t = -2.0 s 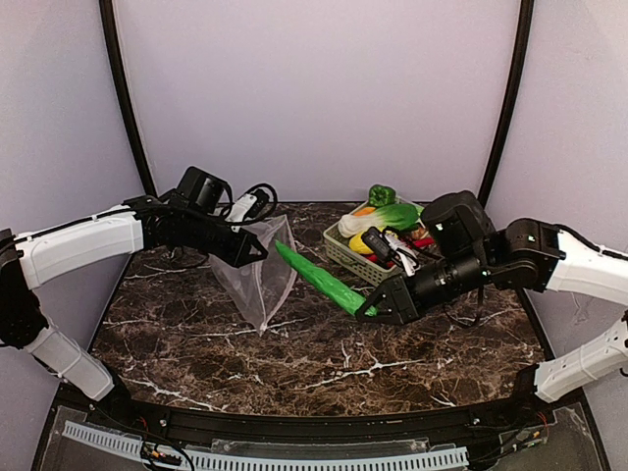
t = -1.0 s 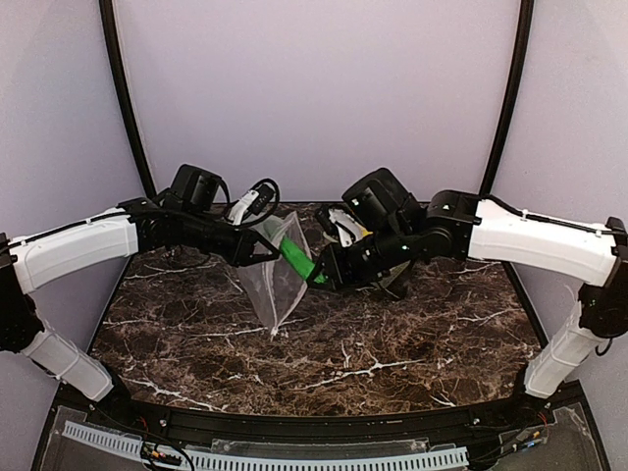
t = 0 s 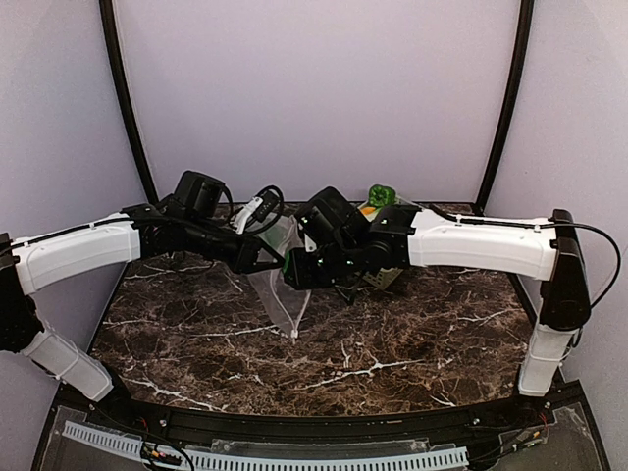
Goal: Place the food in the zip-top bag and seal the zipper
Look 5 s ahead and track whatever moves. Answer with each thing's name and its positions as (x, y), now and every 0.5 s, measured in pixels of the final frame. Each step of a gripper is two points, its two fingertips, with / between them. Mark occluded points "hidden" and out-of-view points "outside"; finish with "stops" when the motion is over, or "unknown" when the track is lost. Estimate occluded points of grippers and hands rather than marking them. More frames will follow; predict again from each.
clear zip-top bag: (281, 268) (274, 272) (266, 268) (260, 262) (256, 258) stops
green cucumber: (276, 247) (261, 293) (253, 291) (247, 287) stops
left gripper: (285, 262)/(285, 265) (283, 259)/(283, 262) (275, 254)/(275, 257) (268, 250)/(268, 252) (259, 243)/(259, 246) stops
right gripper: (285, 276)/(289, 266) (282, 281)/(288, 263) (285, 270)/(294, 259) (335, 245)/(344, 238) (408, 252)/(413, 238) (413, 247)/(420, 232) (416, 242)/(422, 228) (416, 244)/(421, 230) (416, 242)/(420, 234) (422, 237)/(425, 230) (429, 233)/(431, 226)

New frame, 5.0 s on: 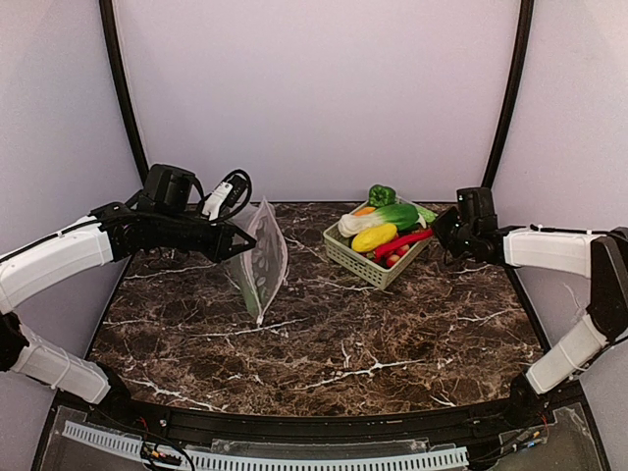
clear zip-top bag: (254, 256) (254, 256) (255, 258) (256, 258) (256, 259) (256, 259) (256, 259) (257, 262) (257, 265) stops
long red chili pepper: (406, 239) (412, 237) (420, 227) (421, 221) (419, 214) (404, 209) (388, 208) (377, 205) (381, 194) (390, 180) (392, 190)
yellow squash: (374, 237) (377, 237) (383, 239) (386, 239) (389, 238) (393, 242) stops
bok choy: (380, 219) (382, 219) (386, 219) stops
left gripper: (256, 242)/(256, 245) (257, 242)/(257, 245) (258, 244)/(258, 247) (258, 245)/(258, 248) (259, 245)/(259, 248) (260, 245)/(260, 248) (260, 246)/(260, 249) (261, 249)/(261, 251) (263, 252)/(263, 255) stops
right gripper: (430, 233)/(432, 226) (436, 230)/(437, 223) (434, 221)/(437, 216) (429, 217)/(434, 212) (423, 215)/(429, 210) (403, 216)/(410, 212) (384, 216)/(392, 213) (371, 216)/(379, 213) (377, 203)/(385, 200) (390, 186)/(398, 183) (395, 167)/(401, 163)

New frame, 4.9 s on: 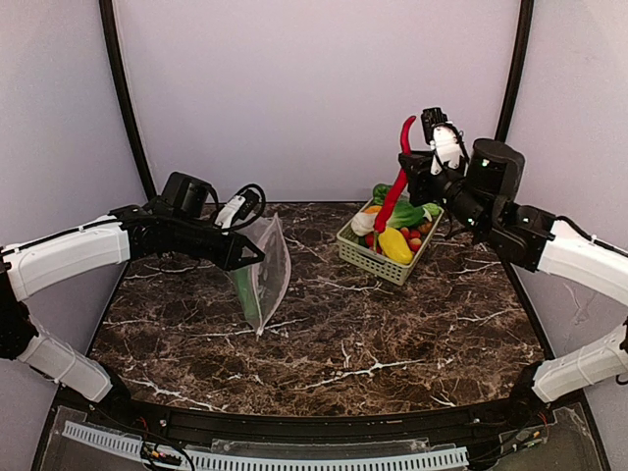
long red chili pepper: (397, 183) (357, 243) (345, 281) (351, 277) (376, 268) (395, 254) (403, 206) (385, 220) stops
right gripper: (399, 161)/(406, 157) (361, 208)/(366, 203) (344, 244)/(349, 238) (351, 243)/(356, 237) (376, 241)/(379, 236) (393, 229)/(396, 223) (411, 184)/(414, 179) (405, 195)/(402, 189) (410, 201)/(399, 191) (387, 226)/(376, 215) (376, 242)/(365, 231)

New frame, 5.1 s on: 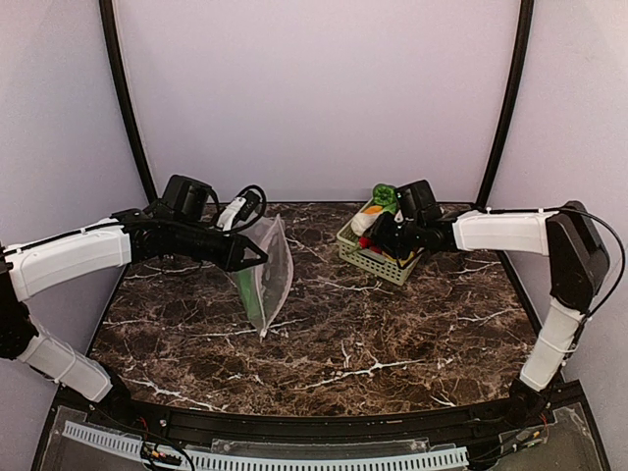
clear zip-top bag: (260, 270) (260, 270) (260, 270) (259, 268) (259, 268) (262, 270) (268, 272) (273, 275) (278, 269) (275, 277) (269, 273)
green cucumber: (248, 291) (248, 291) (248, 291) (248, 291) (248, 290) (251, 292) (256, 294) (261, 297) (273, 297) (263, 300) (256, 299)
long red chili pepper: (384, 223) (384, 225) (386, 216) (390, 194) (349, 250) (320, 276) (305, 273) (289, 269) (290, 260) (271, 294) (262, 290)
left gripper: (268, 256)/(268, 259) (267, 256)/(267, 259) (267, 256)/(267, 259) (266, 254)/(266, 257) (266, 254)/(266, 257) (268, 256)/(268, 259) (273, 260)/(273, 263) (277, 264)/(277, 266) (281, 267)/(281, 270) (281, 266)/(281, 269) (274, 259)/(274, 262)
right gripper: (375, 244)/(364, 233) (371, 244)/(363, 236) (370, 239)/(366, 234) (374, 224)/(376, 217) (356, 289)/(360, 281) (335, 315)/(340, 307) (314, 306)/(319, 299) (293, 297)/(298, 291) (292, 280)/(296, 274) (290, 279)/(297, 259) (285, 276)/(294, 258)

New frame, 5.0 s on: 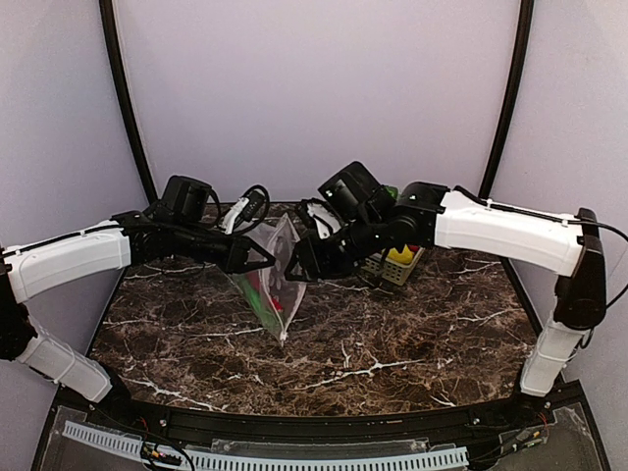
clear zip-top bag: (270, 274) (266, 270) (264, 266) stops
yellow squash: (394, 246) (394, 246) (394, 246) (394, 246) (394, 247) (394, 247) (387, 249) (356, 254) (325, 260) (298, 264) (290, 259)
left gripper: (275, 259)/(275, 262) (272, 256)/(272, 259) (269, 252)/(269, 255) stops
right gripper: (286, 278)/(294, 258) (317, 261)/(320, 246) (355, 245)/(350, 233) (377, 235)/(369, 224) (385, 244)/(383, 230) (383, 251)/(396, 240) (377, 251)/(390, 242) (345, 257)/(359, 247) (314, 262)/(328, 252) (287, 266)/(300, 255) (278, 261)/(291, 250)

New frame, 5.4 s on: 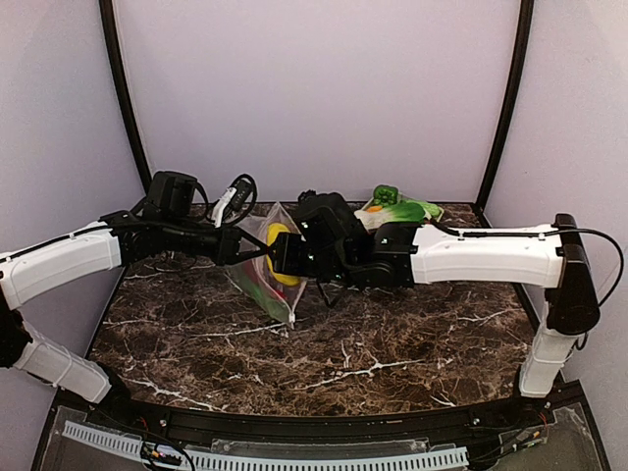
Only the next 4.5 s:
yellow squash: (284, 254) (274, 293) (270, 293) stops
right gripper: (270, 256)/(283, 246) (270, 261)/(279, 246) (285, 243)/(294, 236) (338, 222)/(346, 218) (403, 236)/(400, 221) (407, 223)/(401, 211) (407, 233)/(400, 221) (405, 237)/(399, 226) (405, 234)/(400, 227) (408, 227)/(405, 222)

